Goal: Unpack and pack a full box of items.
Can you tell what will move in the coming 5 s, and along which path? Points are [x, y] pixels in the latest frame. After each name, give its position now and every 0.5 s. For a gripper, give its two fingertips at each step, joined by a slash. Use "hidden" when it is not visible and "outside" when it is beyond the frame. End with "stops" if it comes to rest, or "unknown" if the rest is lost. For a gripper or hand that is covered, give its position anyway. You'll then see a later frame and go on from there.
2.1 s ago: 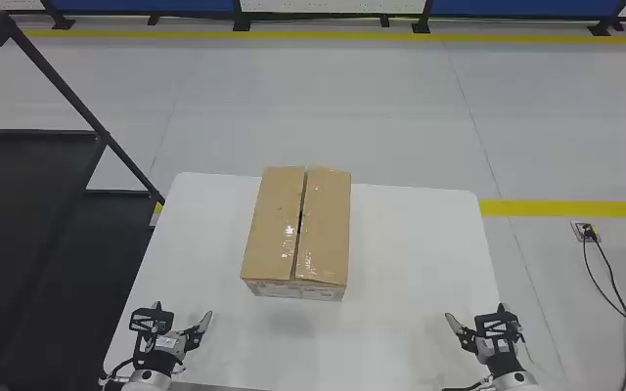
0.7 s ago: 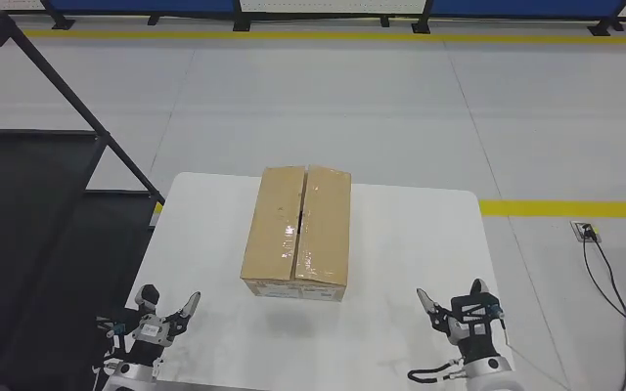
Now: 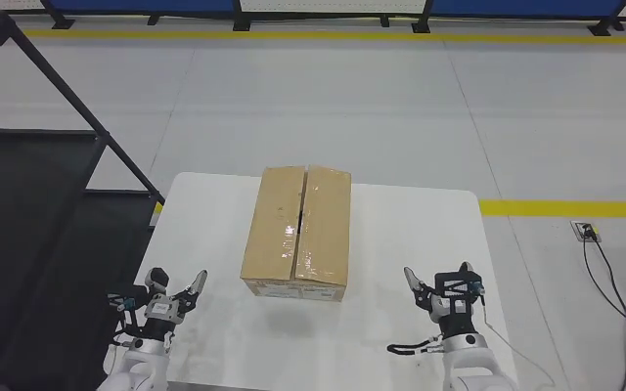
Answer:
cardboard box: [298, 234] [298, 234] [300, 234] [302, 234] [307, 234] [312, 235] [313, 235] [319, 234] [322, 234] stops
robot's left gripper: [153, 270]/[206, 273] [168, 261]/[220, 266] [200, 257]/[251, 265] [204, 261]/[255, 269] [213, 261]/[264, 273] [217, 260]/[269, 275] [226, 256]/[276, 275] [253, 259]/[302, 287] [246, 267]/[294, 291] [272, 269]/[318, 300] [289, 269]/[334, 305]
robot's right gripper: [399, 271]/[464, 265] [401, 272]/[465, 267] [403, 277]/[467, 270] [407, 277]/[470, 271] [412, 276]/[475, 271] [406, 277]/[470, 265] [405, 278]/[469, 265] [405, 280]/[466, 266] [406, 282]/[463, 268] [407, 291]/[442, 280] [394, 290]/[426, 280]

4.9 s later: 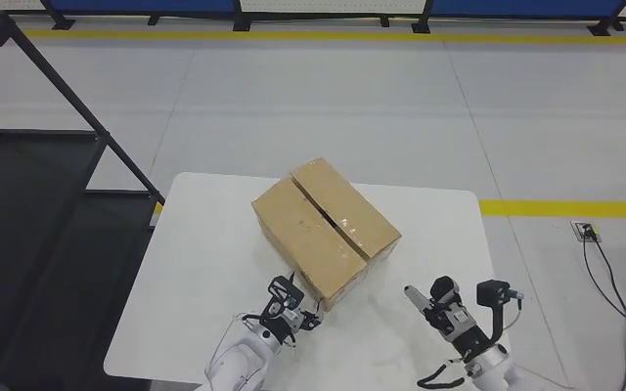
cardboard box: [326, 233] [326, 233] [326, 233] [326, 233] [326, 233] [325, 241] [324, 255] [323, 267] stops
clear tape strip: hidden hidden hidden hidden hidden hidden [284, 185] [279, 198] [277, 203] stops
robot's left gripper: [288, 270]/[333, 306] [236, 262]/[287, 281] [181, 269]/[235, 275] [176, 270]/[229, 275] [177, 269]/[230, 274] [171, 266]/[225, 269] [161, 265]/[214, 264] [157, 263]/[210, 259] [166, 253]/[220, 254] [170, 247]/[224, 250] [173, 245]/[228, 250]
robot's right gripper: [404, 290]/[438, 280] [380, 277]/[399, 275] [360, 266]/[377, 269] [347, 259]/[360, 264] [339, 259]/[345, 260] [339, 270]/[339, 270] [343, 286]/[343, 286] [345, 304]/[345, 304] [344, 322]/[346, 310] [359, 358]/[386, 315] [357, 358]/[390, 313]

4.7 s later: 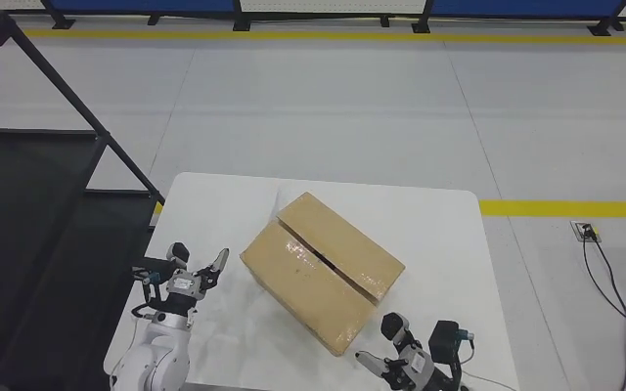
cardboard box: [323, 272] [323, 272] [323, 269] [325, 263] [327, 260] [332, 262] [338, 264] stops
clear tape strip: [277, 203] [277, 203] [277, 203] [277, 202] [277, 203] [277, 207] [277, 216] [277, 217] [277, 217] [276, 218] [265, 222]
robot's left gripper: [175, 245]/[229, 251] [167, 241]/[222, 241] [175, 233]/[228, 232] [189, 236]/[241, 241] [205, 236]/[255, 249] [216, 241]/[264, 260] [230, 249]/[275, 275] [212, 243]/[262, 261] [222, 231]/[267, 249] [242, 220]/[284, 239] [233, 215]/[277, 226]
robot's right gripper: [356, 361]/[386, 317] [342, 378]/[388, 324] [324, 368]/[379, 329] [333, 341]/[389, 314] [352, 328]/[411, 310] [352, 343]/[399, 308] [357, 341]/[403, 303] [354, 348]/[398, 304] [369, 353]/[413, 312] [379, 357]/[424, 319] [381, 360]/[426, 320]

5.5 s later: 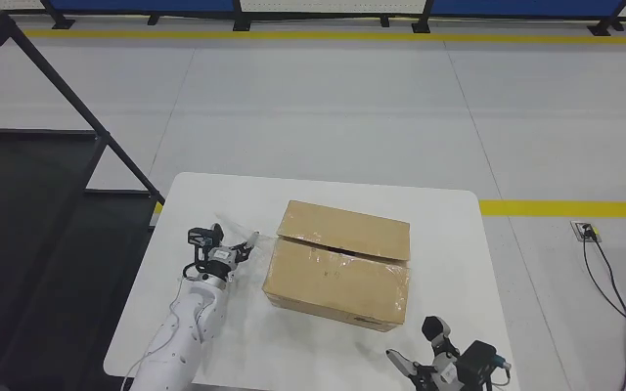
clear tape strip: [245, 229] [239, 243] [239, 251] [239, 252] [239, 252] [240, 252] [241, 252] [242, 252] [245, 248] [243, 239] [238, 238]
robot's left gripper: [213, 225]/[259, 234] [192, 241]/[242, 248] [176, 255]/[229, 259] [158, 264]/[211, 262] [168, 264]/[220, 264] [145, 267]/[198, 259] [159, 263]/[210, 264] [202, 244]/[245, 270] [218, 232]/[258, 258] [203, 223]/[249, 234] [177, 233]/[225, 232]
robot's right gripper: [385, 358]/[428, 318] [384, 358]/[426, 317] [384, 361]/[425, 320] [381, 363]/[422, 320] [375, 363]/[419, 319] [368, 361]/[412, 316] [365, 360]/[410, 315] [376, 365]/[419, 322] [383, 368]/[426, 325] [388, 367]/[431, 326] [383, 360]/[425, 320]

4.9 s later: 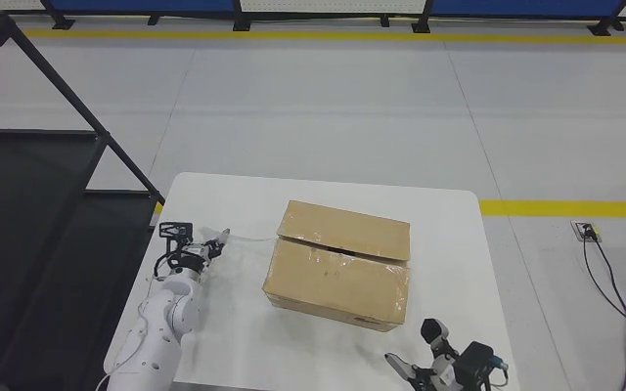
cardboard box: [338, 265] [338, 265] [338, 265] [338, 265] [338, 265] [338, 265] [338, 265] [338, 265] [338, 266] [336, 270] [333, 279]
robot's left gripper: [182, 230]/[230, 230] [171, 244]/[219, 239] [160, 252]/[207, 240] [146, 260]/[188, 237] [128, 258]/[170, 231] [126, 246]/[177, 241] [144, 243]/[192, 240] [191, 246]/[224, 269] [193, 249]/[226, 271] [201, 245]/[233, 269] [227, 262]/[256, 305]
robot's right gripper: [383, 362]/[426, 321] [379, 359]/[422, 317] [378, 361]/[421, 318] [378, 362]/[421, 319] [377, 363]/[420, 319] [393, 359]/[428, 307] [402, 335]/[434, 294] [398, 291]/[421, 269] [400, 292]/[405, 266] [415, 361]/[399, 306] outside/[392, 338]

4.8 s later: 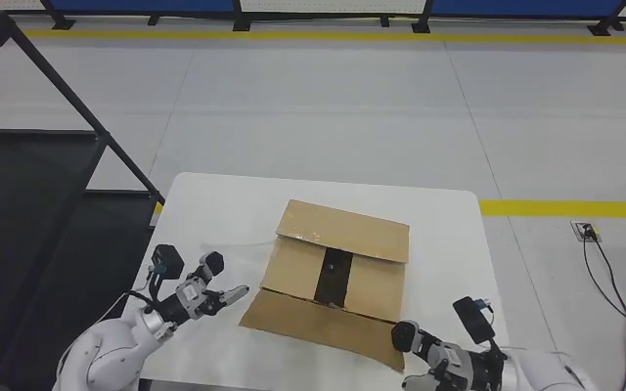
robot's left gripper: [217, 254]/[247, 290] [230, 268]/[260, 312] [230, 266]/[261, 309] [232, 268]/[264, 312] [235, 269]/[267, 313] [233, 270]/[265, 312] [236, 273]/[268, 317] [214, 259]/[251, 294] [219, 252]/[260, 279] [223, 254]/[264, 282] [222, 259]/[263, 290]
robot's right gripper: [407, 389]/[393, 329] [425, 352]/[401, 315] [425, 341]/[400, 310] [404, 254]/[389, 275] [418, 208]/[394, 232] [390, 178]/[393, 198] [373, 184]/[392, 202] [386, 190]/[394, 200] [428, 220]/[428, 233] [406, 214]/[410, 232] [400, 204]/[403, 221]

